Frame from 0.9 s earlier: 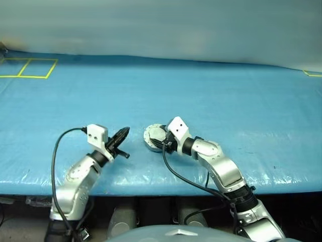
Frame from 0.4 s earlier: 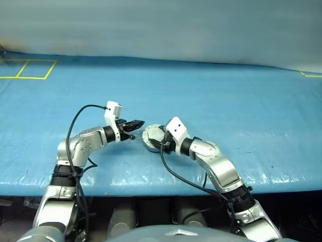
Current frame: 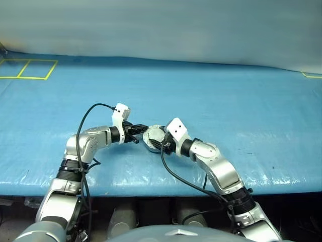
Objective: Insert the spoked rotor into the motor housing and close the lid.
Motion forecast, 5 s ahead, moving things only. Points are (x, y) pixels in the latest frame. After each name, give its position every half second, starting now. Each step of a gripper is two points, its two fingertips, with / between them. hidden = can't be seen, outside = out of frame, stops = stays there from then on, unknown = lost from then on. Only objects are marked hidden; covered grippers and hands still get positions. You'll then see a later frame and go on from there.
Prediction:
round silver motor lid: (155, 137) (156, 138) (159, 139) (160, 140) (157, 139) (156, 137) (156, 122) (145, 123) (143, 128) (138, 130) (132, 99)
round metal motor housing: (155, 141) (156, 142) (159, 143) (160, 144) (157, 143) (156, 140) (156, 125) (145, 127) (143, 132) (138, 132) (132, 102)
left gripper: (148, 127)/(148, 129) (150, 130)/(149, 132) (153, 132)/(151, 134) (153, 132)/(152, 134) (150, 132)/(149, 134) (144, 126)/(144, 128) (133, 129)/(133, 134) (135, 126)/(138, 140) (140, 126)/(140, 140) (139, 125)/(138, 137) (134, 95)/(133, 104)
right gripper: (149, 140)/(159, 128) (149, 142)/(160, 129) (165, 150)/(179, 144) (161, 144)/(164, 151) (164, 144)/(166, 151) (162, 142)/(165, 149) (163, 128)/(164, 135) (153, 129)/(155, 137) (150, 134)/(153, 141) (153, 145)/(162, 144) (163, 146)/(180, 138)

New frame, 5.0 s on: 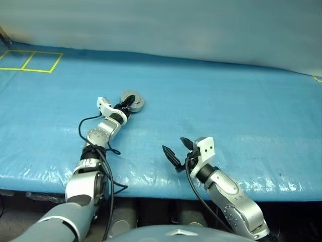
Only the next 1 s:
left gripper: (134, 95)/(133, 104) (134, 88)/(132, 98) (110, 129)/(124, 133)
right gripper: (163, 146)/(180, 138) (167, 142)/(187, 135) (165, 142)/(184, 134)

